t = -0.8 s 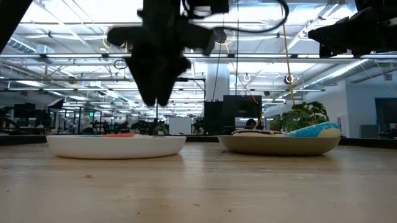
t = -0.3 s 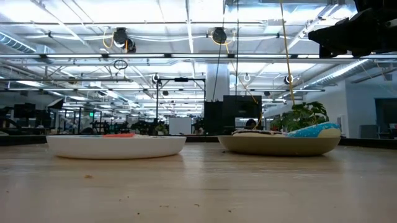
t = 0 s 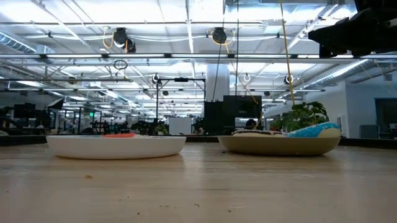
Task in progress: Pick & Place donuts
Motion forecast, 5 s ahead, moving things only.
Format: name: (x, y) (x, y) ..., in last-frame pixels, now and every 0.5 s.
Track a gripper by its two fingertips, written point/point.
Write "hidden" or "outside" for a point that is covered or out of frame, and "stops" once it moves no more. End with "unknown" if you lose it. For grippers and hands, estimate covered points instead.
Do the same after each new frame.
robot's left gripper: outside (96, 4)/(96, 4) (85, 42)/(85, 42) (90, 55)/(90, 55) stops
robot's right gripper: (315, 35)/(315, 35) (317, 23)/(317, 23) (316, 29)/(316, 29) (310, 42)/(310, 42) stops

